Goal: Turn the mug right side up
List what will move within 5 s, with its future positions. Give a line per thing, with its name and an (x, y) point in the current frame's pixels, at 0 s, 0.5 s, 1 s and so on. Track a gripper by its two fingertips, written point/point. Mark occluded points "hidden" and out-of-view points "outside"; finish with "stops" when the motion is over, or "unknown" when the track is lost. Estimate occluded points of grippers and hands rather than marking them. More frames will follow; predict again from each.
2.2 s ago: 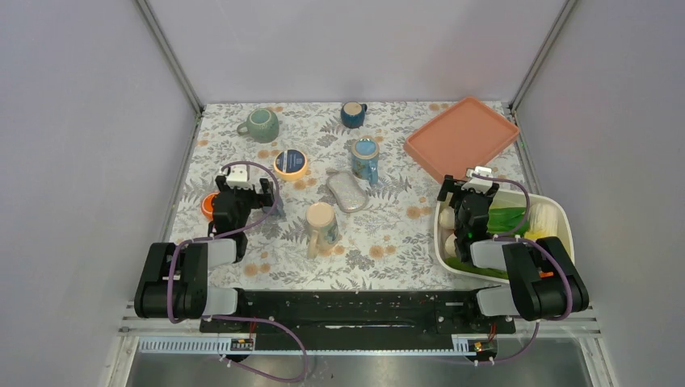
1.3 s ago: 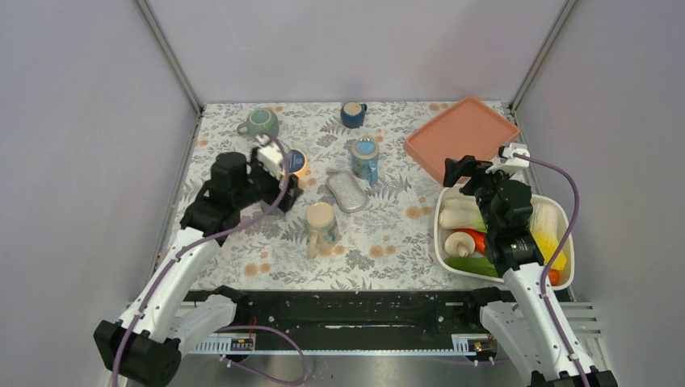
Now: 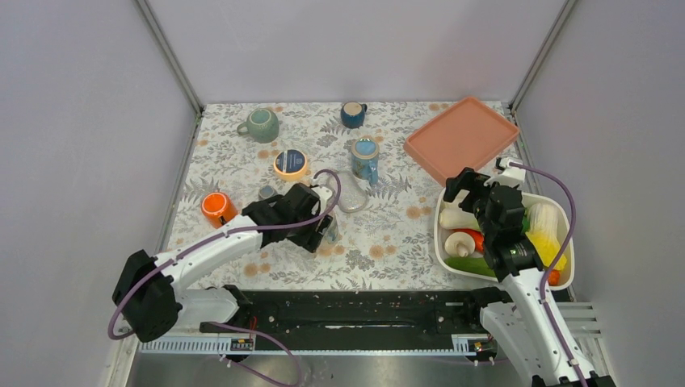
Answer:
tall cream patterned mug: (322, 224) (328, 219) (337, 206) (351, 187) (366, 189) (398, 182) (475, 142) (495, 120) (496, 120) stops
robot's left gripper: (300, 232)/(318, 244) (313, 232)/(315, 233) (315, 216)/(319, 217) (335, 199)/(338, 199) (355, 203)/(358, 202) (327, 178)/(350, 187) (299, 172)/(322, 190) (278, 164)/(304, 181) (274, 165)/(299, 182) stops
robot's right gripper: (449, 179)/(478, 187) (450, 176)/(480, 183) (408, 189)/(431, 194) (370, 203)/(385, 211) (366, 190)/(367, 192) (398, 177)/(402, 177) (468, 131)/(472, 131) (488, 108)/(492, 109) (490, 105)/(493, 106) (495, 111)/(501, 114) (485, 102)/(508, 114)

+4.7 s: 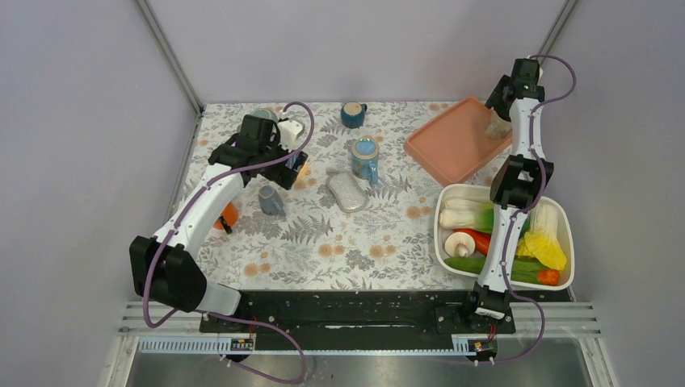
small grey-blue mug: (272, 201) (272, 201) (272, 201) (272, 201) (275, 192) (300, 182) (328, 163) (359, 143) (409, 127) (467, 135) (479, 144)
robot's left gripper: (269, 163)/(295, 179) (265, 170)/(291, 183) (292, 192)/(282, 216) (289, 200)/(277, 215) (281, 207)/(279, 209) (308, 171)/(308, 174) (339, 144)/(341, 145) (349, 132)/(351, 133) (313, 101)/(338, 116) (283, 128)/(308, 148) (279, 135)/(303, 156)
robot's right gripper: (490, 108)/(506, 116) (488, 94)/(514, 106) (464, 92)/(494, 95) (438, 146)/(463, 146) (436, 150)/(461, 151) (394, 171)/(416, 166) (360, 163)/(375, 160) (345, 158)/(346, 158) (401, 132)/(402, 132) (465, 140)/(465, 139) (471, 151)/(472, 151)

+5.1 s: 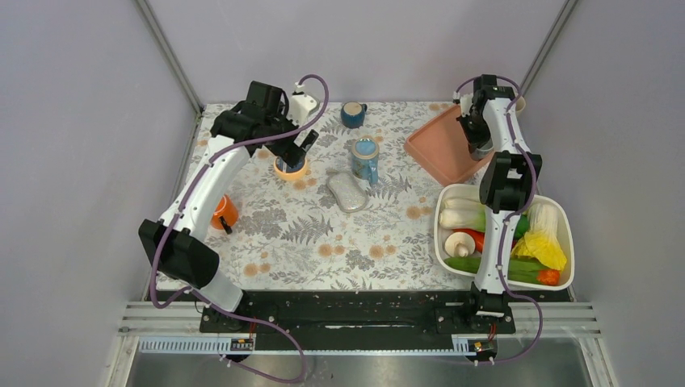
orange mug: (223, 213) (223, 213) (223, 213) (219, 209) (222, 206) (240, 190) (252, 171) (280, 170) (304, 170) (317, 170) (353, 163)
robot's left gripper: (280, 138)/(303, 159) (270, 182)/(273, 208) (242, 193)/(246, 218) (240, 225)/(224, 247) (226, 223)/(221, 230) (237, 207)/(236, 208) (266, 190)/(266, 190) (298, 183)/(298, 183) (320, 199)/(320, 200) (327, 201)/(327, 202) (322, 179)/(325, 215)
robot's right gripper: (472, 151)/(473, 151) (461, 146)/(487, 138) (456, 119)/(489, 112) (436, 149)/(467, 143) (433, 150)/(463, 144) (426, 151)/(456, 146) (396, 165)/(422, 157) (375, 173)/(394, 164) (349, 160)/(364, 160) (311, 172)/(317, 174) (332, 168)/(333, 168)

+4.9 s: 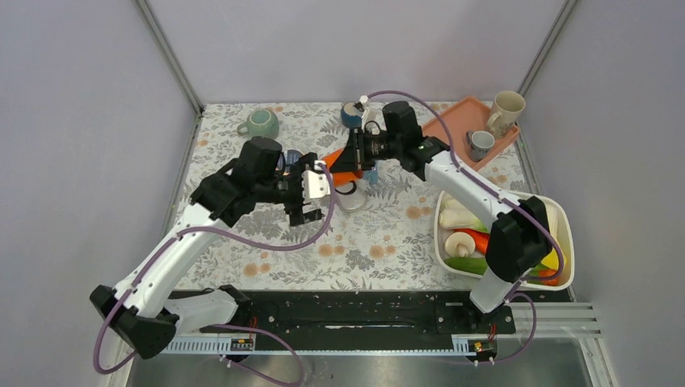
orange mug: (342, 169) (429, 117) (448, 138) (458, 153) (459, 156) (458, 156) (457, 154) (458, 151) (458, 151) hidden (458, 151)
light blue butterfly mug: (365, 158) (365, 158) (365, 158) (365, 158) (365, 158) (365, 158) (365, 158) (365, 158) (359, 156) (342, 142) (337, 142)
robot's left gripper: (322, 180)/(325, 215) (294, 187)/(315, 214) (278, 196)/(304, 215) (276, 195)/(302, 213) (277, 195)/(303, 213) (280, 194)/(304, 214) (279, 188)/(306, 202) (277, 185)/(305, 198) (282, 182)/(304, 205) (300, 149)/(316, 178) (308, 141)/(323, 161)
robot's right gripper: (331, 169)/(332, 169) (418, 121)/(420, 120) (439, 149)/(440, 148) (447, 159)/(448, 158) (449, 163)/(451, 160) (441, 161)/(459, 148) (370, 171)/(392, 153) (366, 177)/(384, 171) (365, 174)/(370, 173) (349, 155)/(353, 156) (345, 159)/(348, 161)

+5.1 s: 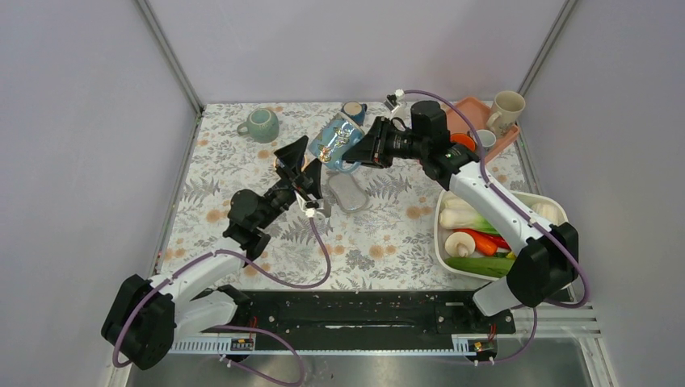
light blue butterfly mug: (336, 142) (335, 142) (336, 166) (313, 194) (312, 189) (316, 189) (368, 141) (424, 106) (450, 116) (458, 114) (459, 114)
robot's left gripper: (309, 138)/(322, 156) (316, 141)/(316, 141) (314, 161)/(315, 162) (295, 192)/(297, 193) (296, 192)/(298, 192) (301, 185)/(303, 185) (292, 159)/(321, 170) (279, 165)/(308, 175) (269, 164)/(298, 171) stops
robot's right gripper: (344, 156)/(347, 158) (339, 157)/(341, 160) (338, 161)/(358, 169) (349, 160)/(377, 160) (315, 189)/(341, 182) (327, 183)/(328, 183) (387, 126)/(388, 126) (444, 111)/(445, 111) (465, 120)/(466, 121) (464, 102)/(480, 109) (437, 95)/(458, 86)

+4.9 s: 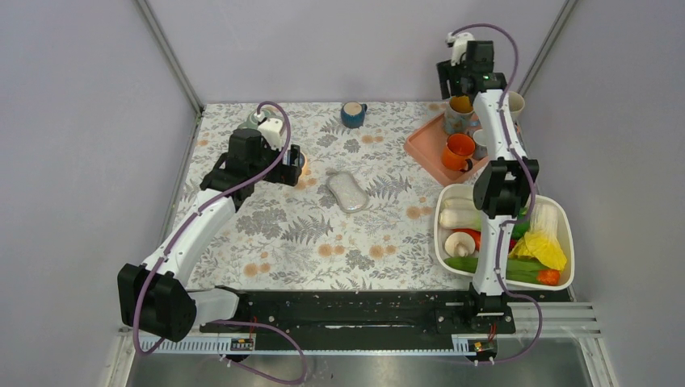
light blue butterfly mug: (459, 114) (460, 114) (464, 112) (469, 109) stops
robot's left gripper: (271, 163)/(300, 170) (272, 167)/(300, 176) (273, 169)/(301, 177) (274, 165)/(301, 174) (275, 165)/(303, 175) (271, 150)/(298, 161) (232, 123)/(253, 135) (229, 117)/(244, 134) (244, 131)/(250, 140) (254, 138)/(263, 146) (253, 135)/(257, 137)
robot's right gripper: (443, 91)/(465, 84) (442, 115)/(457, 100) (450, 123)/(460, 109) (460, 116)/(470, 101) (461, 115)/(474, 94) (451, 86)/(474, 62) (410, 111)/(434, 87) (397, 131)/(422, 105) (401, 133)/(426, 107) (404, 140)/(428, 114) (409, 143)/(433, 117)

